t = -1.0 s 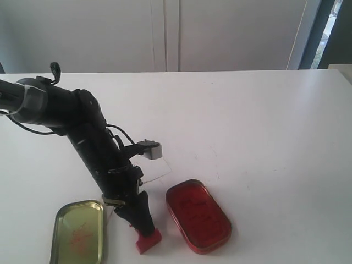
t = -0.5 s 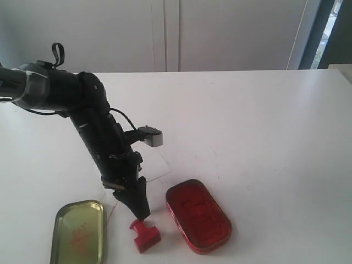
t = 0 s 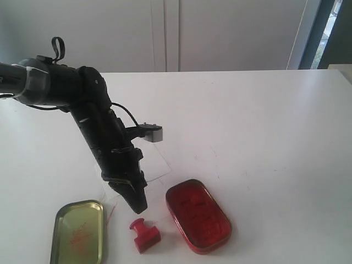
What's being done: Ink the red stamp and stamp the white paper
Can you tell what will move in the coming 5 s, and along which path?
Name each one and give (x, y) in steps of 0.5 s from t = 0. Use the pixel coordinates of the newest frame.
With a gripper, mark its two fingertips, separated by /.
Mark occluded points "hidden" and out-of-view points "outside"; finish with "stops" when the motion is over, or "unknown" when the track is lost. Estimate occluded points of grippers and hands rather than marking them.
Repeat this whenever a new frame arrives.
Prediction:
robot's left gripper: (142, 211)/(143, 212) (124, 186)/(125, 187) (84, 156)/(85, 156) (35, 151)/(38, 151) (16, 159)/(18, 159) outside outside outside outside outside outside

